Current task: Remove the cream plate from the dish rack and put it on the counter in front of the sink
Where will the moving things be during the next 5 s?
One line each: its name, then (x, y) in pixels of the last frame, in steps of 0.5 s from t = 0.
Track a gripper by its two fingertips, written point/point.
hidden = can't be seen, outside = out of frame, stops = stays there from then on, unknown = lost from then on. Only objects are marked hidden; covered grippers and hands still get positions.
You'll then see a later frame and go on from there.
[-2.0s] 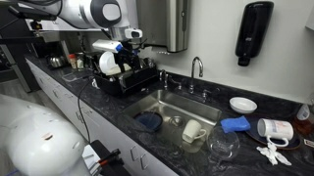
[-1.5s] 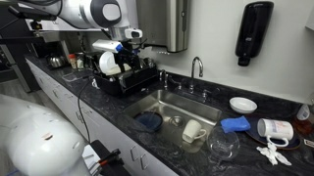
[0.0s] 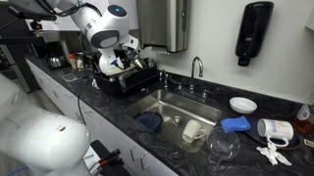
gripper: (126, 68)/(118, 58) (126, 70)/(119, 59) (127, 72)/(120, 61) (126, 70)/(119, 59) (126, 70)/(119, 59) (127, 71)/(121, 60) (128, 72)/(122, 61) (127, 71)/(122, 60) (128, 71)/(123, 60) stops

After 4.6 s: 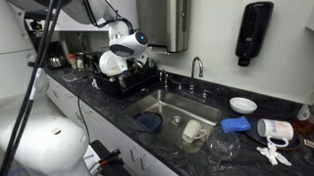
cream plate: (120, 74) (120, 74) (120, 74) (120, 74) (120, 72) (120, 69) (121, 64) (124, 62) (131, 63) (139, 65) (147, 70)
gripper: (129, 72)/(123, 61) (129, 73)/(123, 62) (127, 71)/(121, 60) (125, 71)/(120, 61) (123, 69)/(121, 64) (121, 61)/(120, 58) (122, 54)/(121, 52) (123, 49)/(122, 47) (133, 52)/(132, 50) (140, 53)/(139, 51) (147, 63)/(146, 61)

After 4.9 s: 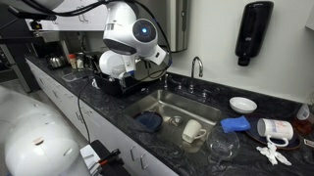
cream plate: (146, 69) (152, 80) (157, 90) (162, 99) (165, 109) (159, 116) (154, 123) (154, 127) (154, 131) (156, 133) (156, 133)
gripper: (147, 62)/(146, 60) (149, 71)/(148, 68) (155, 83)/(154, 81) (157, 89)/(157, 88) (161, 96)/(161, 95) (155, 105)/(154, 105) (151, 110)/(151, 109) (151, 113)/(150, 113) (149, 114)/(149, 113) (147, 115)/(146, 113) (146, 111)/(145, 108)

